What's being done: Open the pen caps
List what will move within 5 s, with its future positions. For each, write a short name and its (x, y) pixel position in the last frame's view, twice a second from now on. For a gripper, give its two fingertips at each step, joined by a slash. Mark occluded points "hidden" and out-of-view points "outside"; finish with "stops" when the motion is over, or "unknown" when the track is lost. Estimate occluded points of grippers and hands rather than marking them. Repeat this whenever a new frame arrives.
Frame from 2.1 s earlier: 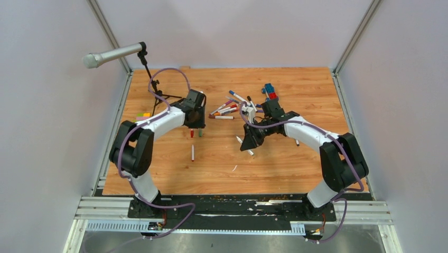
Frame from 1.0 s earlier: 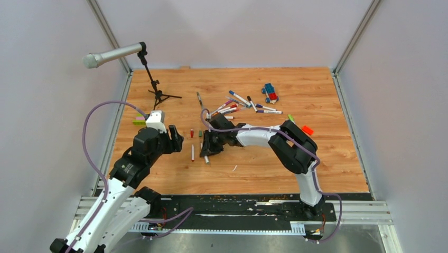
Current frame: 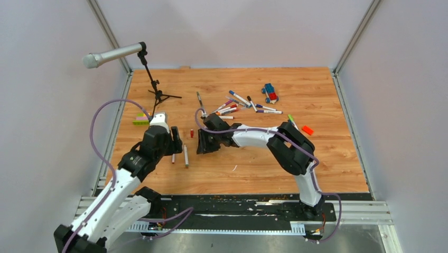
white marker with red end: (174, 155) (163, 155) (156, 155) (159, 156) (176, 157) (185, 154) (192, 151) (193, 151) (189, 152) (182, 154) (179, 154)
white marker with dark green end: (186, 157) (186, 157) (186, 157) (186, 157) (186, 156) (188, 155) (196, 153) stops
robot's left gripper: (167, 144)/(181, 142) (158, 152)/(171, 148) (149, 153)/(156, 150) (156, 150)/(158, 149) (174, 152)/(174, 152) (185, 148)/(185, 148) (192, 145)/(193, 145) (192, 145)/(192, 145) (188, 146)/(190, 145) (180, 146)/(187, 145) (171, 157)/(179, 156)
robot's right gripper: (199, 152)/(203, 152) (219, 140)/(221, 138) (226, 134)/(227, 131) (228, 129)/(230, 126) (230, 126)/(231, 124) (233, 124)/(234, 121) (234, 123)/(236, 120) (235, 122)/(237, 119) (236, 122)/(237, 119) (242, 123)/(244, 118) (247, 124)/(249, 118)

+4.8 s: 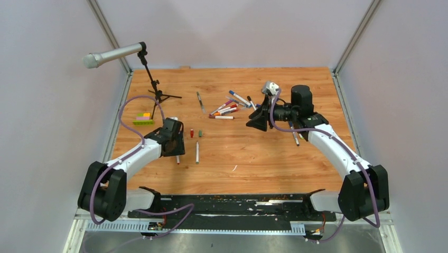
white marker with red end: (177, 155) (183, 153) (190, 151) (189, 150) (183, 150) (180, 150) (181, 150) (185, 151) stops
robot's left gripper: (173, 154)/(182, 152) (178, 152)/(179, 152) (192, 147)/(193, 147) (188, 150)/(190, 150) (182, 149)/(188, 149) (178, 150)/(183, 149) (180, 149)/(185, 149) (177, 145)/(187, 144) (176, 145)/(190, 144) (173, 144)/(189, 141) (171, 149)/(188, 146)
robot's right gripper: (246, 123)/(248, 117) (250, 122)/(252, 116) (252, 121)/(254, 115) (253, 121)/(255, 115) (256, 120)/(259, 113) (258, 121)/(260, 114) (258, 122)/(260, 115) (260, 127)/(266, 115) (277, 124)/(287, 114) (289, 128)/(295, 124) (292, 131)/(298, 128)

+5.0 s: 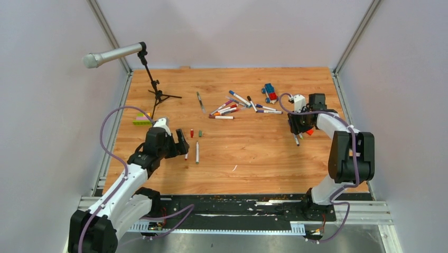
white marker with blue end: (294, 133) (294, 133) (288, 132) (274, 132) (260, 136) (257, 139) (256, 140) (256, 141) (245, 148) (240, 148) (220, 154)
blue cap: hidden (289, 122) (283, 122) (268, 121) (254, 125) (250, 129) (250, 130) (251, 130) (216, 103) (208, 119) hidden
robot's left gripper: (171, 149)/(188, 146) (174, 149)/(190, 146) (191, 147)/(202, 143) (210, 140)/(218, 137) (238, 128)/(244, 124) (246, 127)/(251, 124) (251, 126)/(251, 126) (251, 125)/(251, 125) (220, 104)/(220, 104) (208, 114)/(208, 114) (199, 129)/(199, 129)
robot's right gripper: (292, 131)/(297, 129) (293, 134)/(295, 133) (291, 134)/(291, 134) (272, 131)/(272, 131) (258, 136)/(258, 136) (255, 139)/(255, 138) (254, 139)/(254, 139) (250, 142)/(250, 141) (240, 149)/(240, 149) (236, 149)/(236, 149) (216, 155)/(217, 155)

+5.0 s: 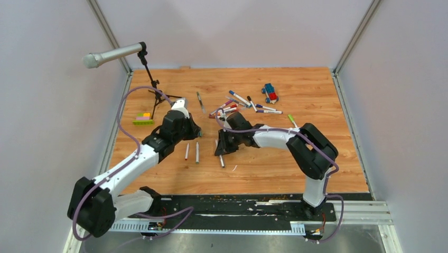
white marker with blue end: (220, 154) (211, 154) (208, 154) (203, 155) stops
robot's left gripper: (199, 129)/(199, 129) (206, 132)/(206, 132) (207, 129)/(207, 129) (207, 130)/(207, 130) (205, 129)/(208, 129) (201, 128)/(209, 127) (188, 133)/(204, 134) (190, 148)/(204, 148) (191, 149)/(205, 148) (191, 148)/(204, 147) (196, 148)/(207, 146)
robot's right gripper: (216, 155)/(217, 155) (206, 156)/(207, 156) (205, 154)/(206, 154) (204, 153)/(206, 153) (208, 152)/(211, 152) (237, 131)/(241, 130) (282, 119)/(293, 113) (293, 125)/(298, 122) (294, 126)/(297, 124) (294, 128)/(296, 127) (290, 129)/(291, 129)

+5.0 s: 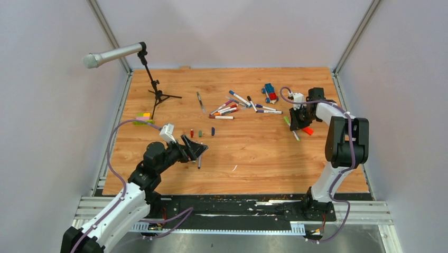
white marker with lime end: (292, 129) (279, 127) (258, 134) (250, 141) (249, 143) (249, 143) (248, 144) (244, 146) (254, 135) stops
lime green cap: (286, 120) (274, 117) (252, 124) (244, 132) (243, 135) (243, 135) (239, 130) (213, 103) hidden (216, 133) (217, 132)
robot's left gripper: (195, 148)/(206, 146) (206, 145)/(215, 142) (225, 135)/(234, 130) (237, 132)/(243, 128) (242, 133)/(243, 132) (243, 131)/(243, 131) (243, 130)/(243, 130) (212, 100)/(212, 100) (216, 122)/(216, 122) (218, 133)/(218, 133) (218, 133)/(219, 133)
robot's right gripper: (291, 129)/(292, 129) (278, 127)/(279, 127) (257, 134)/(258, 134) (248, 143)/(248, 143) (248, 143)/(248, 142) (247, 144)/(248, 142) (245, 145)/(246, 145) (241, 147)/(242, 146) (252, 136)/(253, 135) stops

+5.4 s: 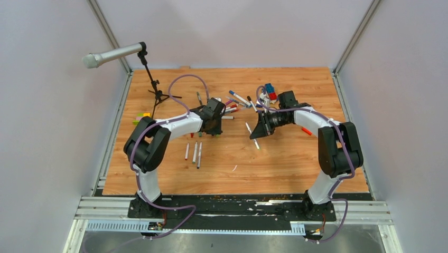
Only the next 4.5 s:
white marker with lime end: (253, 136) (238, 149) (220, 156) (210, 155) (206, 154) stops
robot's left gripper: (216, 133)/(220, 133) (202, 130)/(210, 130) (181, 143)/(190, 142) (177, 146)/(187, 145) (176, 147)/(185, 146) (174, 147)/(191, 146) (185, 151)/(201, 152) stops
robot's right gripper: (250, 137)/(251, 137) (236, 149)/(236, 149) (219, 160)/(219, 160) (210, 155)/(212, 155) (206, 151)/(212, 152) (217, 139)/(223, 134) (286, 120)/(298, 113) (281, 114)/(287, 106) (268, 112)/(268, 103) (268, 115)/(267, 109)

